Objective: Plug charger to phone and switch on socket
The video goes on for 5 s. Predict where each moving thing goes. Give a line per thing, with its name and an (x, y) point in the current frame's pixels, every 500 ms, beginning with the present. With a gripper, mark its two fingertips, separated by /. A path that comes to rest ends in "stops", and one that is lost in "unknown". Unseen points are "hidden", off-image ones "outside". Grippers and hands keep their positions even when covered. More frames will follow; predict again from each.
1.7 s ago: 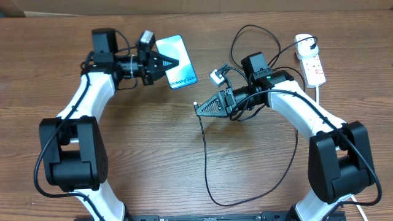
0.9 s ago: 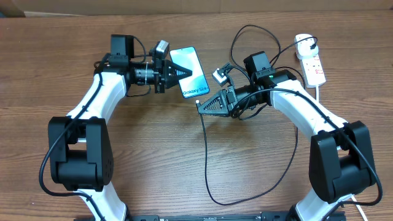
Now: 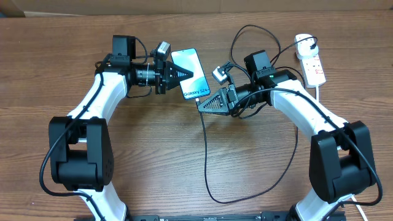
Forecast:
blue-screen smartphone: (190, 74) (190, 74) (190, 74) (189, 74) (188, 74) (187, 75) (189, 75) (192, 76) (185, 76) (185, 86) (188, 91)
black charger cable plug: (199, 104) (199, 104) (199, 103) (199, 103) (198, 103) (197, 103) (199, 104) (202, 104) (196, 103) (196, 110) (197, 114)
robot's left gripper: (192, 76)/(192, 76) (191, 76)/(191, 76) (191, 76)/(191, 76) (191, 76)/(191, 76) (191, 76)/(191, 76) (189, 78)/(189, 78) (191, 78)/(191, 78) (194, 80)/(194, 80) (187, 75)/(187, 75) (186, 91)/(186, 91) (190, 92)/(190, 91)
robot's right gripper: (200, 110)/(200, 110) (201, 110)/(201, 110) (200, 109)/(200, 109) (200, 109)/(200, 109) (200, 109)/(200, 109) (199, 105)/(199, 105) (199, 104)/(199, 104) (197, 99)/(200, 107) (202, 93)/(210, 105) (226, 80)/(234, 94) (226, 84)/(236, 97)

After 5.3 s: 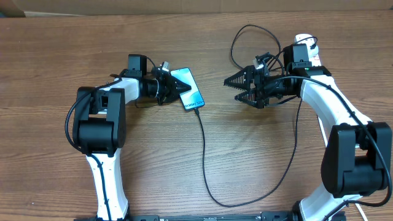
robot's left gripper: (188, 92)/(190, 89) (174, 97)/(181, 90) (157, 90)/(165, 85) (135, 60)/(152, 52) (112, 83)/(144, 69) stops
robot's right gripper: (226, 84)/(236, 97) (226, 86)/(236, 98) (227, 88)/(239, 101) (230, 99)/(245, 111) (248, 96)/(272, 106) (285, 87)/(309, 102) (306, 58)/(332, 73) (327, 49)/(354, 66) (333, 51)/(357, 68) (325, 57)/(349, 72) (320, 60)/(344, 73)

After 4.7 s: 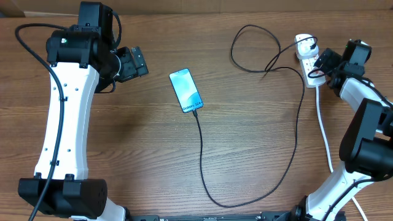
robot's right gripper: (325, 56)/(349, 70) (319, 55)/(343, 67) (320, 55)/(345, 67) (321, 56)/(343, 72) (320, 56)/(342, 72) (320, 56)/(342, 72) (319, 59)/(340, 74) (318, 57)/(339, 72) (317, 58)/(338, 73) (316, 59)/(337, 74) (328, 42)/(351, 58)

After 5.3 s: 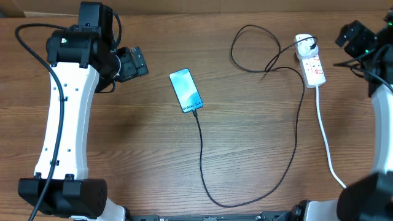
robot's right gripper: (346, 31)/(373, 50) (344, 72)/(369, 99) (323, 98)/(351, 122) (312, 103)/(339, 127) (306, 101)/(332, 124) (278, 96)/(312, 96) (281, 109)/(316, 102) (277, 120)/(311, 112) (274, 125)/(306, 116) (273, 124)/(307, 115) (274, 126)/(306, 121)

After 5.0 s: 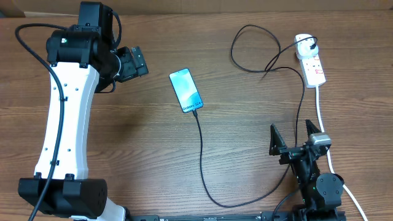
robot's left gripper: (111, 83)/(143, 69) (111, 83)/(143, 69) (111, 83)/(143, 69) (111, 83)/(143, 69) (111, 83)/(143, 69) (109, 90)/(141, 77) (111, 112)/(143, 103) (108, 137)/(139, 129) (107, 144)/(138, 141) (102, 129)/(136, 130) (104, 122)/(139, 125)

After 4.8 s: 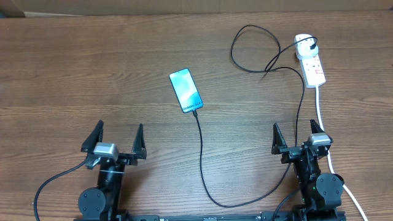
robot's left gripper: (103, 121)/(138, 124) (97, 131)/(130, 127) (93, 132)/(127, 127) stops

